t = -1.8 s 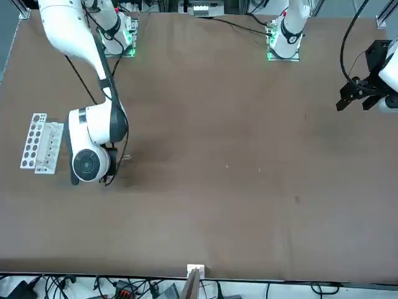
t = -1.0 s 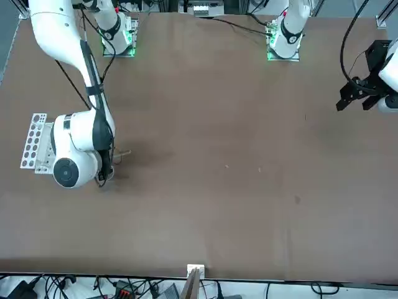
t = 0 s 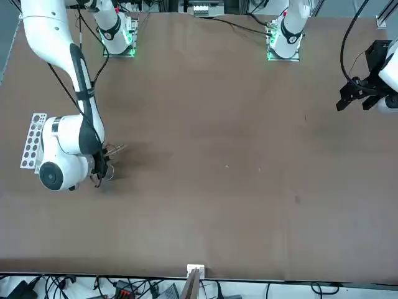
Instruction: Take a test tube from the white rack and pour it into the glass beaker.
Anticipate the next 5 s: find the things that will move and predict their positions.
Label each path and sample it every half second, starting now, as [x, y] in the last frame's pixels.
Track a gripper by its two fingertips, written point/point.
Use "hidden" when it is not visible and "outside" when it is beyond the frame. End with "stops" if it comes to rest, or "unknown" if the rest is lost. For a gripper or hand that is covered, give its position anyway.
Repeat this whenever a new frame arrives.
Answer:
clear glass test tube: [113, 151] [114, 149] [109, 147] [109, 146] [107, 145] [104, 143] [99, 146] [94, 148] [83, 149] hidden hidden
left gripper: [106, 151]/[109, 156] [107, 150]/[110, 156] [104, 148]/[109, 154] [104, 147]/[108, 154] [102, 146]/[107, 153] [100, 145]/[105, 152] [95, 146]/[99, 153] [90, 147]/[92, 153] [77, 148]/[78, 153] [45, 148]/[45, 153] [30, 147]/[29, 152]

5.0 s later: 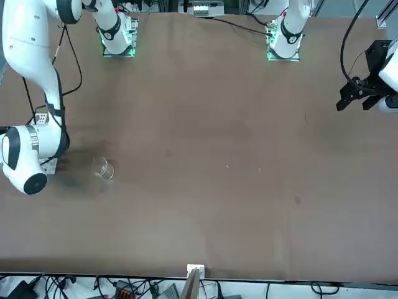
left gripper: [30, 147]/[29, 152] [27, 147]/[25, 151] [26, 148]/[25, 152] [28, 148]/[26, 153] [29, 149]/[27, 153] [32, 150]/[30, 154] [34, 151]/[32, 155] [37, 151]/[35, 156] [38, 147]/[36, 157] [39, 142]/[37, 160] [48, 138]/[45, 158]

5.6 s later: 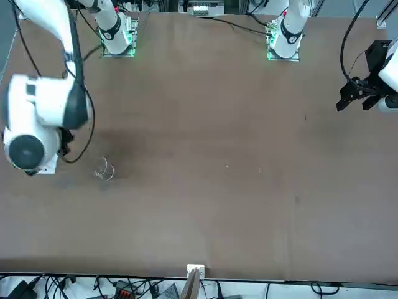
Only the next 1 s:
left gripper: [70, 136]/[63, 152] [67, 124]/[54, 130] [65, 115]/[47, 113]

